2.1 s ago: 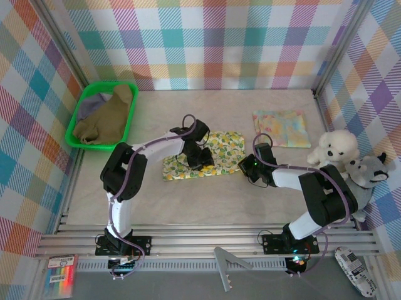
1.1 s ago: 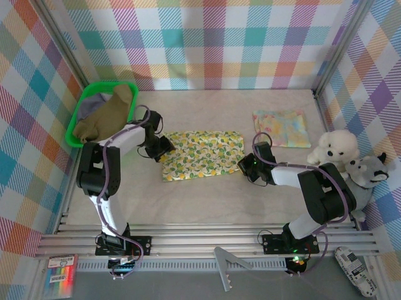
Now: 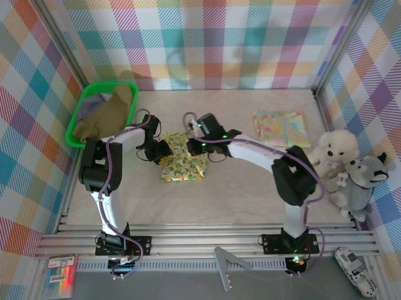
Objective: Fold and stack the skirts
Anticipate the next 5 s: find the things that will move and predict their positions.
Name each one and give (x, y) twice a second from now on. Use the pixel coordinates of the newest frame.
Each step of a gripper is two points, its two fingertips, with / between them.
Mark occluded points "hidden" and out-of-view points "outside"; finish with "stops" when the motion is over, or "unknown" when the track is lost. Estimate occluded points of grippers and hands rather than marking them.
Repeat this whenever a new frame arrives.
lemon-print skirt: (184, 157) (181, 157) (178, 158) (179, 160) (181, 162) (185, 163) (190, 164) (188, 164) (185, 164) (182, 165) (181, 165)
robot's left gripper: (165, 161)/(170, 158) (165, 162)/(167, 160) (147, 157)/(154, 152) (171, 166)/(176, 163) (169, 173)/(175, 170) (171, 163)/(179, 161) (172, 154)/(189, 141) (170, 174)/(183, 157) (164, 171)/(179, 158) (159, 169)/(177, 161) (151, 152)/(167, 147)
robot's right gripper: (188, 148)/(188, 148) (172, 164)/(172, 164) (177, 159)/(184, 156) (192, 140)/(192, 140) (197, 153)/(197, 153) (210, 167)/(213, 169) (202, 146)/(218, 155) (193, 140)/(209, 149) (198, 142)/(209, 143) (196, 150)/(202, 150) (197, 151)/(200, 151)

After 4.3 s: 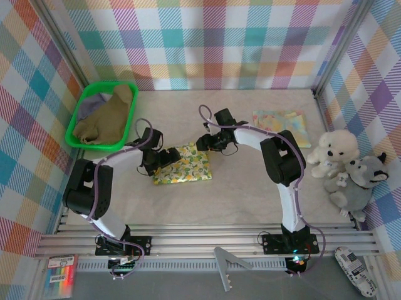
lemon-print skirt: (182, 164) (181, 165) (181, 165) (180, 165) (179, 164) (178, 163) (177, 163) (181, 162) (204, 151) (238, 133) (253, 125)
robot's left gripper: (159, 169)/(177, 160) (152, 156)/(171, 150) (155, 156)/(165, 154) (155, 159)/(155, 159) (153, 159)/(153, 159) (153, 159)/(153, 159) (153, 159)/(153, 159) (152, 159)/(152, 158) (142, 152)/(156, 139) (146, 152)/(160, 138) (155, 147)/(170, 135)
robot's right gripper: (197, 149)/(205, 149) (197, 151)/(202, 151) (198, 150)/(198, 150) (193, 146)/(193, 146) (193, 147)/(205, 147) (193, 153)/(204, 157) (195, 156)/(201, 158) (194, 158)/(194, 158) (224, 139)/(224, 139) (256, 120)/(256, 120) (279, 108)/(279, 108)

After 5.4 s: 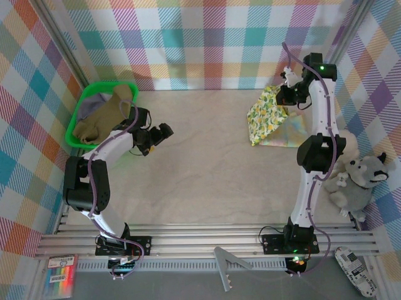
lemon-print skirt: (266, 118) (281, 122) (282, 127) stops
olive-brown skirt: (108, 119) (108, 119) (108, 119) (108, 119) (108, 119) (113, 118) (144, 118) (216, 133) (219, 134) stops
robot's left gripper: (155, 148)/(170, 135) (153, 150)/(170, 137) (147, 151)/(165, 139) (113, 128)/(133, 116) (105, 130)/(117, 121) (110, 113)/(110, 113) (159, 96)/(159, 96) (199, 134)/(218, 131) (177, 137)/(194, 128) (178, 141)/(196, 132) (178, 141)/(196, 132)
robot's right gripper: (278, 104)/(278, 104) (300, 113)/(300, 113) (302, 124)/(308, 124) (282, 105)/(303, 111) (271, 104)/(286, 116) (281, 113)/(296, 125) (282, 111)/(293, 126) (264, 119)/(277, 130) (237, 137)/(251, 147) (232, 162)/(243, 171) (235, 169)/(240, 173)

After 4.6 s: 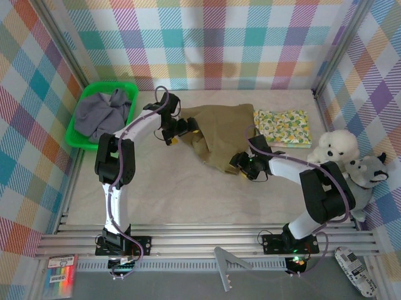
olive-brown skirt: (219, 134) (220, 134) (219, 129) (203, 142) (187, 154) (179, 159) (177, 160) (175, 162) (173, 163) (186, 139) (203, 128)
robot's left gripper: (178, 141)/(196, 132) (178, 141)/(196, 132) (176, 138)/(195, 131) (201, 128)/(221, 127) (185, 152)/(192, 151) (176, 138)/(191, 133) (188, 126)/(199, 122) (196, 129)/(205, 126) (203, 130)/(204, 130) (192, 95)/(192, 95) (167, 54)/(167, 54)
robot's right gripper: (232, 164)/(241, 172) (237, 170)/(239, 172) (238, 150)/(238, 150) (234, 172)/(234, 172) (233, 176)/(233, 176) (221, 173)/(221, 173) (220, 173)/(220, 173) (213, 175)/(213, 175) (211, 181)/(211, 181) (223, 150)/(223, 150) (243, 116)/(243, 115)

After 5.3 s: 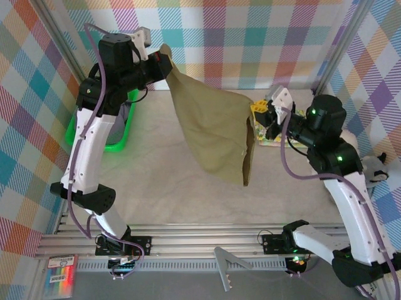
olive-brown skirt: (213, 125) (203, 124) (193, 122) (192, 136) (193, 149) (191, 147) stops
robot's left gripper: (170, 61)/(170, 61) (167, 50)/(167, 50) (157, 107)/(158, 107) (137, 149)/(156, 137) (155, 157)/(172, 145) (159, 163)/(175, 149) (128, 165)/(141, 152) (127, 161)/(137, 152) (127, 164)/(136, 155) (131, 158)/(135, 155) (129, 165)/(135, 159)
robot's right gripper: (252, 105)/(252, 105) (248, 80)/(248, 80) (219, 127)/(219, 127) (209, 157)/(226, 148) (221, 142)/(237, 152) (217, 122)/(234, 131) (227, 137)/(245, 142) (217, 147)/(233, 150) (207, 150)/(222, 155) (209, 148)/(223, 155) (211, 146)/(226, 153)

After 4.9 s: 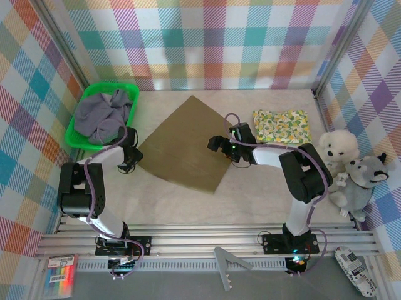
olive-brown skirt: (191, 146) (195, 146) (199, 145) (201, 145) (201, 145) (201, 145) (201, 145) (201, 145) (199, 147) (194, 150) (189, 152)
robot's left gripper: (128, 166)/(135, 159) (132, 160)/(135, 155) (131, 168)/(139, 160) (144, 172)/(152, 164) (144, 168)/(147, 165) (145, 167)/(145, 167) (146, 165)/(146, 165) (146, 165)/(146, 165) (143, 162)/(143, 162) (133, 142)/(133, 142) (152, 116)/(152, 116)
robot's right gripper: (210, 145)/(225, 153) (212, 145)/(228, 153) (219, 143)/(235, 151) (220, 144)/(235, 150) (219, 163)/(233, 155) (226, 196)/(228, 185) (222, 192)/(222, 182) (224, 194)/(223, 186) (225, 188)/(225, 188) (222, 181)/(222, 180) (230, 162)/(230, 162)

